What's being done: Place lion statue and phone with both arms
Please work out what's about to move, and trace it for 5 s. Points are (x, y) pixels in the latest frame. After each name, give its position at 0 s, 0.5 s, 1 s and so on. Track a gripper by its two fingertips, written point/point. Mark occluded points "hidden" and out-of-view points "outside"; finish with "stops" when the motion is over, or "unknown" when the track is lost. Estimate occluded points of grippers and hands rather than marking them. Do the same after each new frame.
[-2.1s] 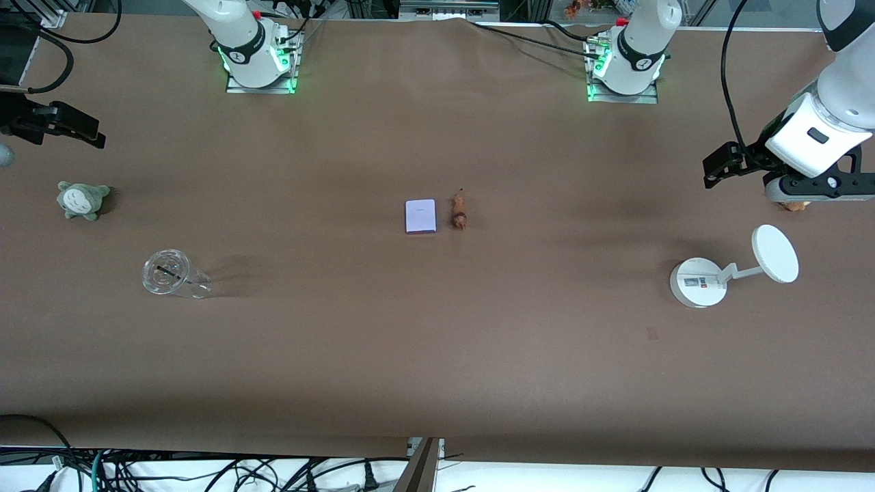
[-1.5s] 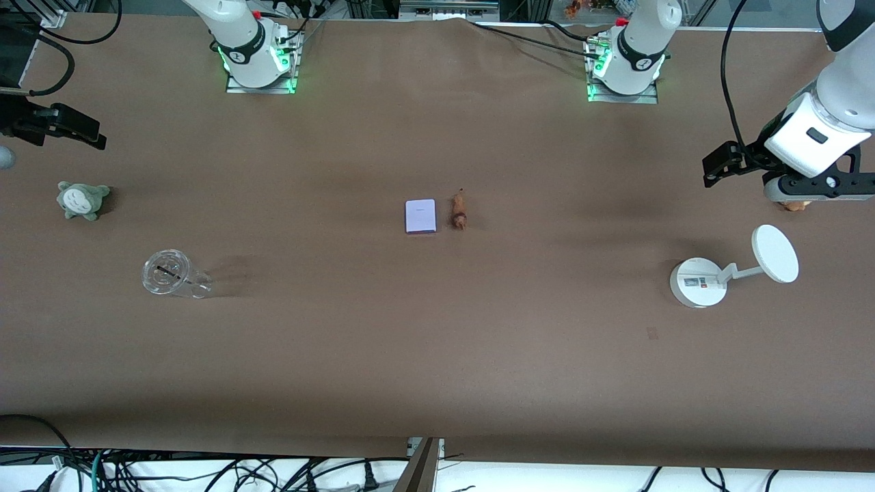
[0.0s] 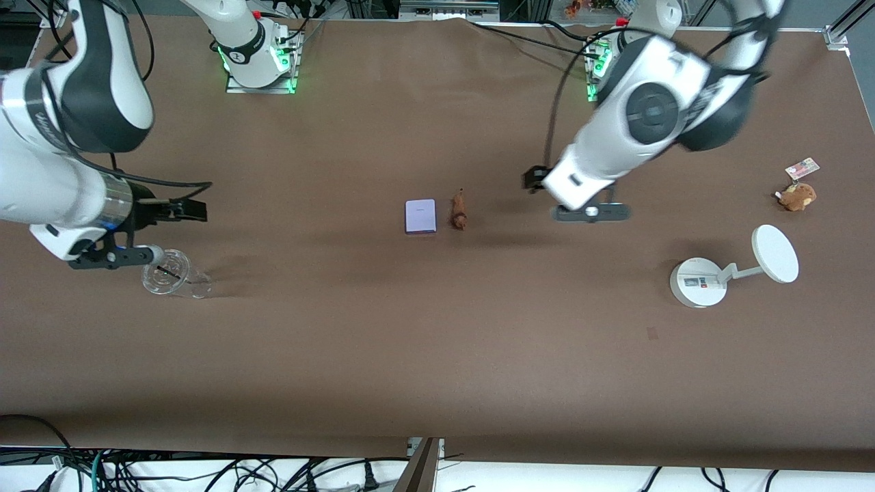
small brown lion statue: (459, 212) (459, 212) hidden hidden hidden hidden hidden hidden (643, 276) stops
robot's left gripper: (531, 189)/(574, 189) (453, 196)/(490, 196) (441, 205)/(475, 206) (450, 209)/(465, 210) (462, 213)/(475, 213) (533, 235)/(547, 236) (604, 257)/(619, 260) (627, 270)/(641, 272) (638, 275)/(652, 277) (637, 275)/(650, 277) (631, 274)/(657, 277)
robot's right gripper: (158, 221)/(204, 218) (214, 243)/(258, 242) (267, 250)/(310, 250) (302, 248)/(342, 248) (323, 244)/(363, 243) (345, 238)/(384, 235) (373, 231)/(410, 225) (395, 224)/(430, 217) (402, 216)/(436, 210) stops

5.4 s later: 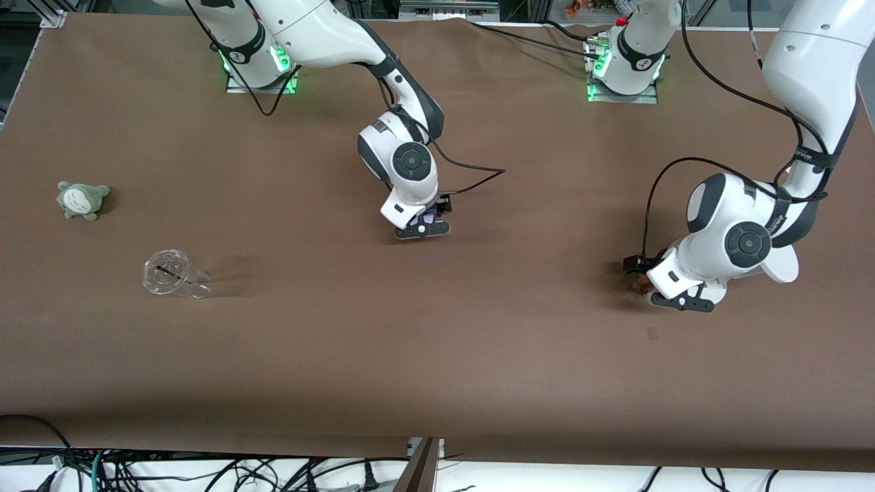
robot's left gripper: (629, 270)/(665, 275) (643, 248)/(686, 254) (679, 203)/(734, 207) (713, 193)/(768, 191) (723, 176)/(776, 171) (718, 171)/(771, 166) stops
robot's right gripper: (406, 217)/(438, 213) (408, 217)/(437, 214) (386, 237)/(415, 236) (327, 260)/(358, 260) (272, 272)/(304, 273) (236, 276)/(268, 275) (237, 276)/(269, 274) (239, 278)/(270, 276) (234, 282)/(271, 280) (210, 279)/(251, 276) (144, 255)/(191, 254)

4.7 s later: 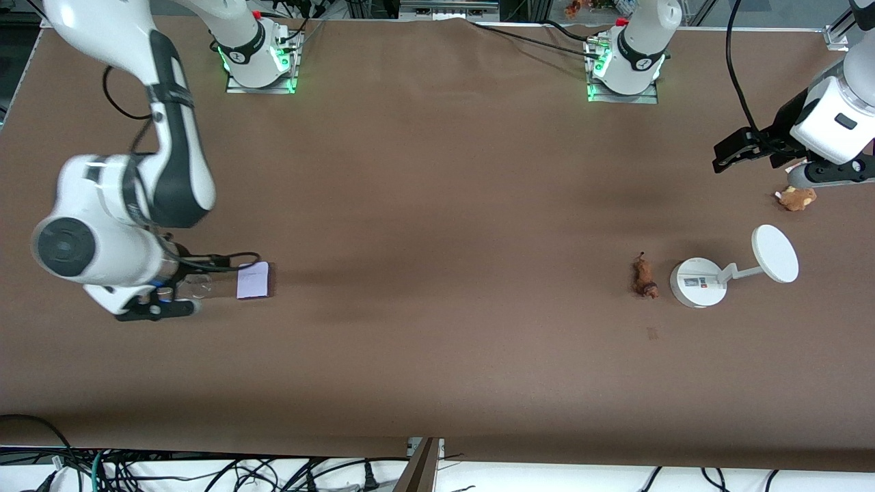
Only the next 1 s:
robot's right gripper: (178, 271)/(222, 268) (116, 228)/(163, 227) (42, 175)/(102, 175)

